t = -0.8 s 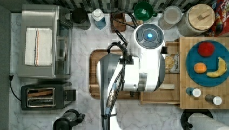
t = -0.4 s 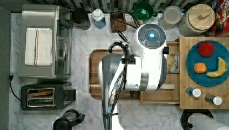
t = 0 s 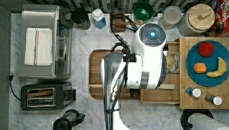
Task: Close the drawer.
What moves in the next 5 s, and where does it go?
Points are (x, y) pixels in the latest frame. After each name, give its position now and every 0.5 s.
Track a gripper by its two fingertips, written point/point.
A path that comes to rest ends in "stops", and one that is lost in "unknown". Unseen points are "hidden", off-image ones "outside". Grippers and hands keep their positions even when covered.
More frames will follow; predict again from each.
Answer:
wooden drawer with black handle: (160, 73) (160, 73) (160, 73) (160, 73) (160, 73) (161, 73) (163, 73) (167, 73) (176, 73) (190, 73) (198, 73)
bag of chips: (165, 64) (165, 64) (165, 64) (165, 64) (165, 64) (165, 64) (167, 64) (172, 64) (180, 64) hidden hidden
pale wooden block: (164, 87) (164, 87) (164, 87) (164, 87) (164, 87) (165, 87) (167, 87) (172, 87) (180, 87) hidden hidden
gripper: (137, 63)/(131, 59) (139, 62)/(123, 57) (124, 68)/(116, 67) (115, 68)/(111, 68) (119, 72)/(116, 72) (128, 74)/(125, 75) (133, 71)/(131, 72) (137, 71)/(134, 72) (147, 72)/(145, 72) (166, 67)/(163, 68) (171, 68)/(168, 68)

